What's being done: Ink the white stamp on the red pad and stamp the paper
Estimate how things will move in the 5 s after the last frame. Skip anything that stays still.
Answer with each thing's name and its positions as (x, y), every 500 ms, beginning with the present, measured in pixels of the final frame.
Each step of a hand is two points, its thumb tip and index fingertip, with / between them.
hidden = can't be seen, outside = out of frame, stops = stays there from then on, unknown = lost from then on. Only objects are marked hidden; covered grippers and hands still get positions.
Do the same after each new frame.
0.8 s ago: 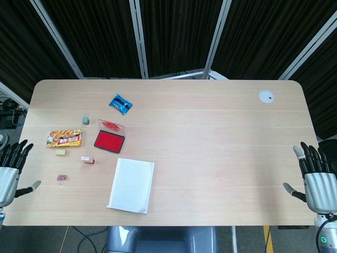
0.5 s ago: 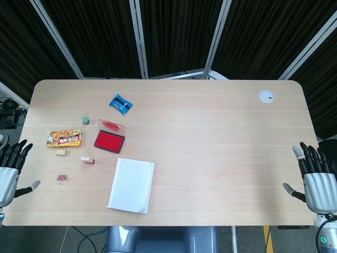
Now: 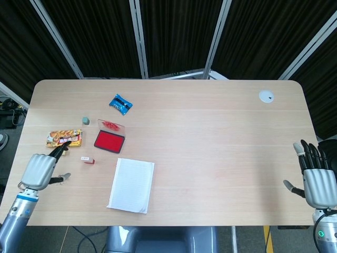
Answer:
white stamp with red base: (87, 160) (87, 160) (87, 160) (87, 160) (88, 160) (88, 158) (98, 142) (103, 140) (104, 141) (105, 141) (110, 143)
left robot hand: (70, 174)/(71, 142) (88, 167)/(91, 150) (87, 161)/(89, 151) (88, 159)/(89, 153) (90, 159)/(88, 155) (90, 159)/(90, 154) (101, 143)/(100, 137) (105, 142)/(105, 135) (105, 144)/(106, 135) (106, 144)/(107, 136) (111, 146)/(112, 138)
right robot hand: (284, 181)/(295, 143) (287, 179)/(299, 142) (290, 179)/(302, 142) (291, 179)/(303, 142) (292, 179)/(304, 142) (292, 179)/(304, 142) (293, 178)/(305, 141) stops

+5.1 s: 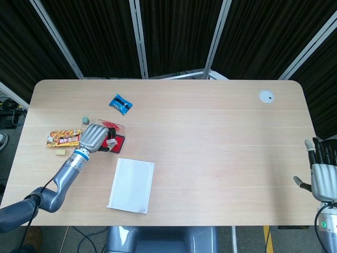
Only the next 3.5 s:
white stamp with red base: (112, 143) (124, 164) (126, 170) (126, 170) (125, 169) (111, 156) (102, 159) (100, 157)
left robot hand: (112, 146)/(113, 138) (126, 167)/(128, 160) (128, 172)/(130, 166) (127, 173)/(131, 168) (127, 171)/(130, 165) (112, 159)/(114, 151) (103, 162)/(105, 155) (100, 165)/(105, 153)

